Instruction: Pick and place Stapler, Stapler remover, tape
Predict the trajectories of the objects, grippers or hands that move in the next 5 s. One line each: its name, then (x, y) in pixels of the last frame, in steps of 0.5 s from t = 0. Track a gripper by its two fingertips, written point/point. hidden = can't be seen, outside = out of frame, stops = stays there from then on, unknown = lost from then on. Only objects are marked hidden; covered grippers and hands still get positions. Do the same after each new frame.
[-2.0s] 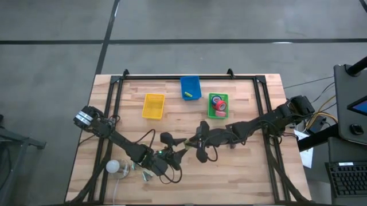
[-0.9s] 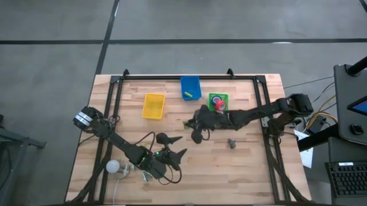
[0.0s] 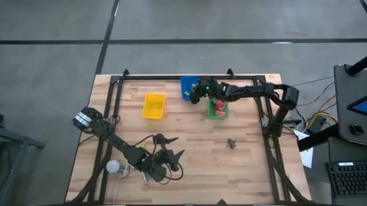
robot's left gripper: (178, 138)/(184, 150) (178, 142)/(182, 154) (175, 142)/(180, 154) (153, 143)/(156, 156) (143, 142)/(144, 154) (142, 143)/(142, 156) (141, 142)/(142, 154) (144, 143)/(145, 154) (142, 142)/(144, 153) (145, 144)/(146, 153) (147, 144)/(148, 153)
robot's right gripper: (194, 89)/(195, 88) (195, 89)/(196, 88) (190, 91)/(195, 87) (190, 114)/(192, 107) (192, 135)/(194, 128) (193, 137)/(194, 130) (193, 138)/(195, 131) (193, 138)/(195, 131) stops

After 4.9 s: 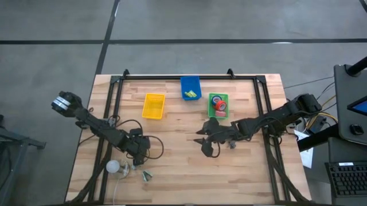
yellow mini stapler: hidden hidden (174, 133) (181, 129) (183, 128) (183, 128) (184, 125) (190, 100) (192, 89) (188, 88) (186, 88)
robot's left gripper: (146, 145)/(146, 153) (162, 134)/(163, 143) (175, 126)/(177, 135) (180, 122)/(182, 130) (184, 123)/(186, 132) (185, 124)/(187, 133) (184, 123)/(187, 133) (179, 128)/(186, 139) (177, 128)/(183, 139) (175, 130)/(181, 141) (173, 145)/(175, 157)
robot's right gripper: (194, 140)/(196, 133) (192, 140)/(193, 134) (188, 133)/(190, 127) (186, 130)/(188, 123) (181, 129)/(184, 122) (181, 128)/(182, 123) (182, 123)/(183, 122) (186, 102)/(187, 101) (191, 88)/(193, 88) (188, 90)/(192, 87) (192, 116)/(194, 111)

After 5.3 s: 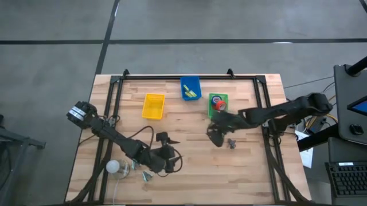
black staple remover: (232, 144) hidden hidden (232, 144) (232, 144) (232, 144) (232, 144) (227, 141) (219, 138) (212, 139) (210, 143)
robot's left gripper: (179, 142)/(182, 155) (189, 134)/(193, 148) (190, 135)/(194, 148) (190, 136)/(193, 149) (190, 136)/(193, 149) (189, 136)/(193, 149) (189, 136)/(193, 149) (188, 136)/(191, 149) (194, 139)/(193, 151) (210, 143)/(208, 153) (212, 144)/(210, 150)
robot's right gripper: (206, 133)/(207, 128) (222, 141)/(224, 137) (232, 140)/(234, 137) (234, 138)/(236, 136) (234, 140)/(236, 139) (234, 142)/(236, 141) (234, 142)/(234, 142) (227, 138)/(227, 138) (221, 135)/(221, 135) (214, 136)/(214, 136) (211, 140)/(211, 140)

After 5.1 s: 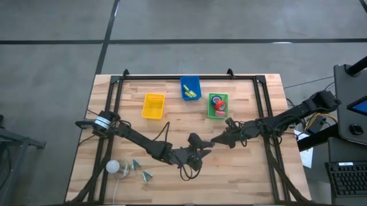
black staple remover: (210, 144) (210, 145) (210, 145) (210, 145) (204, 140) (197, 134) (185, 123) (165, 107) hidden hidden hidden
robot's left gripper: (212, 144)/(210, 150) (211, 143)/(211, 148) (211, 144)/(211, 146) (212, 145)/(212, 146) (212, 145)/(212, 146) (198, 135)/(198, 135) (187, 123)/(187, 123) (167, 106)/(167, 107) (153, 98)/(153, 98) (154, 98)/(155, 99) (156, 99)/(160, 102)
robot's right gripper: (211, 140)/(211, 140) (211, 141)/(211, 141) (211, 141)/(211, 141) (211, 141)/(211, 141) (210, 138)/(210, 138) (210, 135)/(210, 132) stops

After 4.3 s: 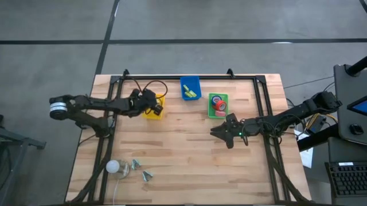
teal staple remover: (147, 176) (147, 176) (147, 176) (147, 176) (147, 176) (147, 176) (147, 176) (153, 168) (154, 138) (153, 108) (157, 101)
robot's left gripper: (153, 96)/(154, 97) (153, 97)/(156, 98) (164, 120)/(165, 124) (156, 155)/(155, 160) (152, 166)/(151, 170) (152, 171)/(150, 175) (152, 172)/(151, 176) (154, 173)/(154, 173) (162, 140)/(162, 140) (151, 106)/(151, 106) (151, 96)/(151, 96)

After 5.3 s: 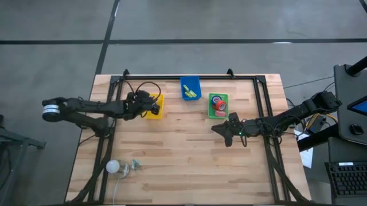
teal staple remover: (135, 164) (135, 164) (135, 164) (135, 164) (135, 164) (135, 164) (135, 164) (136, 164) (136, 165) (139, 161) (150, 144)
robot's left gripper: (151, 97)/(151, 97) (154, 100)/(154, 100) (154, 99)/(157, 100) (158, 119)/(159, 124) (145, 144)/(144, 149) (140, 154)/(138, 158) (140, 160)/(138, 163) (139, 162)/(138, 165) (140, 163)/(139, 166) (141, 164)/(141, 165) (152, 145)/(152, 145)

